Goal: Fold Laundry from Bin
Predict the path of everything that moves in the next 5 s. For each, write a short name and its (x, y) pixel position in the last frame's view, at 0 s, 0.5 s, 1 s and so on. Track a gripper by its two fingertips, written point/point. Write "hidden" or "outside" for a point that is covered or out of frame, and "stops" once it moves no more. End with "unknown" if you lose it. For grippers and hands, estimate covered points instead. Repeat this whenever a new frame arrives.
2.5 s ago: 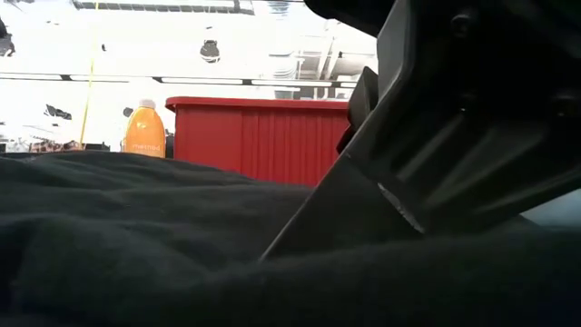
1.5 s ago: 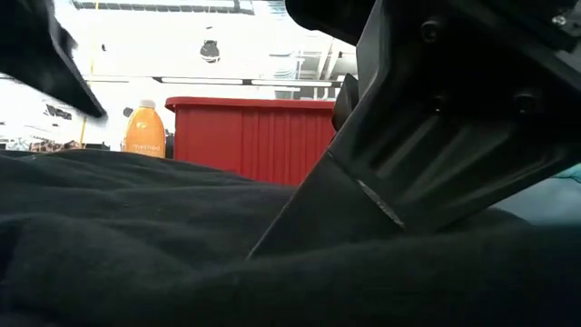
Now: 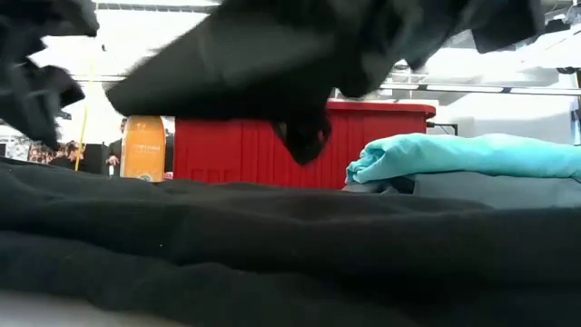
left gripper: (56, 149)/(51, 145) outside outside outside (122, 175)/(117, 175) (118, 187)/(113, 187) (140, 149)/(135, 149) (134, 188)/(128, 188) (127, 195)/(121, 195) outside outside
right gripper: (107, 94)/(123, 102) (159, 115)/(174, 124) (211, 136)/(226, 146) (269, 161)/(284, 170) (349, 197)/(360, 197) (388, 194)/(397, 196) (371, 156)/(379, 160) (411, 194)/(422, 196) (448, 200)/(459, 203) outside (347, 134)/(356, 149)

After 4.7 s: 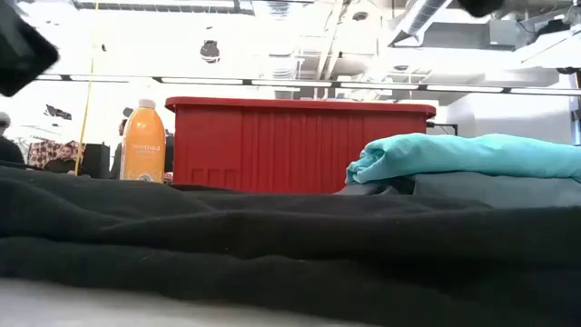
black garment: (295, 247) (295, 251) (286, 254) (287, 254) (289, 254) (289, 254) (289, 254) (290, 254) (290, 254) (287, 186) (242, 144)
left gripper: outside outside outside outside (93, 94)/(89, 102) (110, 105)/(104, 113) (116, 126)/(108, 135) (113, 153)/(106, 164) (133, 207)/(129, 200) (202, 153)/(195, 157) outside
right gripper: outside (347, 134)/(356, 149) (407, 271)/(419, 277) (443, 173)/(455, 188) (479, 76)/(490, 98) (497, 119)/(530, 166) (482, 158)/(518, 203) (446, 194)/(469, 221) (459, 209)/(468, 222) outside outside

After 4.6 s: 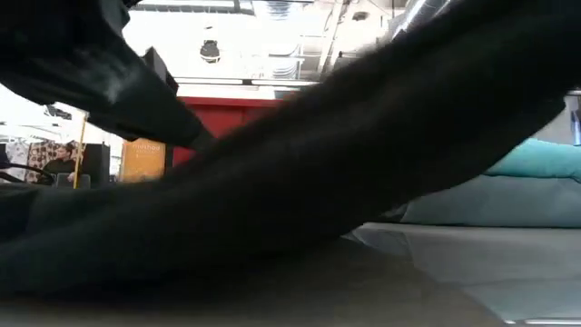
black garment: (286, 173) (231, 136) (204, 132) (206, 144) (208, 156) (207, 173) (190, 173) (172, 173) (165, 174) (123, 163) (123, 167)
left gripper: (216, 142)/(209, 149) outside (136, 132)/(129, 136) (97, 113)/(92, 112) (106, 199)/(102, 197) (142, 188)/(139, 183) (122, 156)/(120, 151) (103, 123)/(100, 118) (91, 205)/(98, 200) (82, 207)/(89, 202) outside
right gripper: outside outside outside outside outside (240, 25)/(249, 38) (204, 42)/(213, 55) (168, 59)/(177, 71) (154, 41)/(162, 53) (104, 50)/(111, 62) (104, 52)/(111, 65)

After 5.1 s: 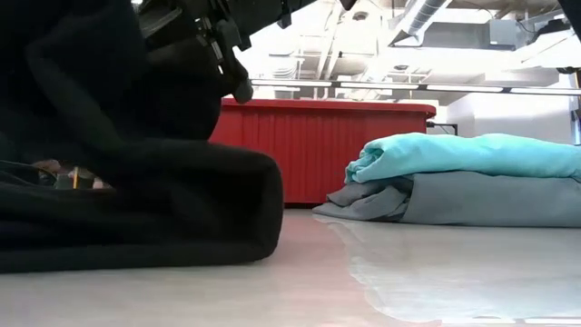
black garment: (123, 168) (125, 193) (125, 195) (125, 202) (132, 214) (128, 210) (123, 206) (125, 207) (127, 209) (129, 210) (138, 211)
left gripper: outside (65, 111)/(73, 107) (140, 79)/(134, 79) outside outside outside outside outside outside outside outside
right gripper: (104, 53)/(111, 65) (136, 33)/(167, 80) (102, 44)/(109, 55) outside (18, 200)/(27, 204) (14, 185)/(23, 190) (10, 171)/(19, 175) (9, 161)/(18, 167) (8, 155)/(17, 162) (4, 164)/(13, 171) (0, 186)/(9, 193)

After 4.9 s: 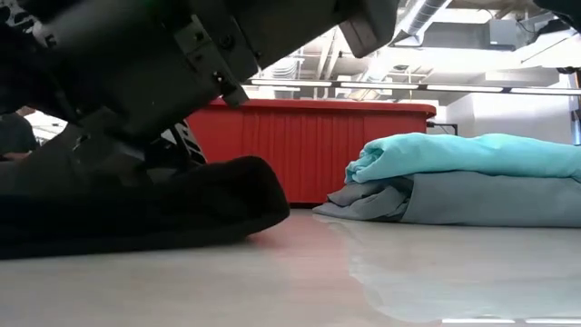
left gripper: outside (198, 177)/(192, 177) outside outside (174, 86)/(169, 102) outside (98, 107)/(91, 105) (65, 129)/(60, 127) (9, 150)/(0, 182) (18, 174)/(9, 209) (54, 173)/(45, 198)
right gripper: (0, 186)/(9, 193) outside outside outside (182, 64)/(200, 74) (235, 149)/(273, 173) (233, 143)/(269, 173) (251, 161)/(282, 192) (250, 161)/(282, 193) (234, 178)/(265, 225) (242, 179)/(256, 202)

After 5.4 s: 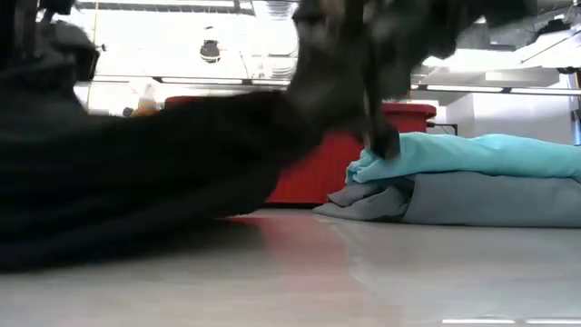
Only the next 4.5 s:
black garment: (127, 173) (288, 101) (377, 82) (418, 98) (458, 114) (462, 123) (465, 122) (465, 127) (465, 128) (467, 135)
left gripper: (89, 123)/(82, 136) (233, 58)/(228, 70) (326, 42)/(319, 56) (385, 60)/(375, 77) (445, 77)/(431, 98) (400, 45)/(381, 67) (376, 49)/(361, 65) (389, 82)/(382, 100) (398, 98)/(389, 107) (400, 132)/(394, 138)
right gripper: (259, 123)/(265, 138) (353, 54)/(358, 65) (408, 43)/(413, 51) (436, 69)/(443, 74) (465, 95)/(472, 98) (468, 103)/(476, 103) (461, 95)/(468, 95) (461, 109)/(468, 109) stops

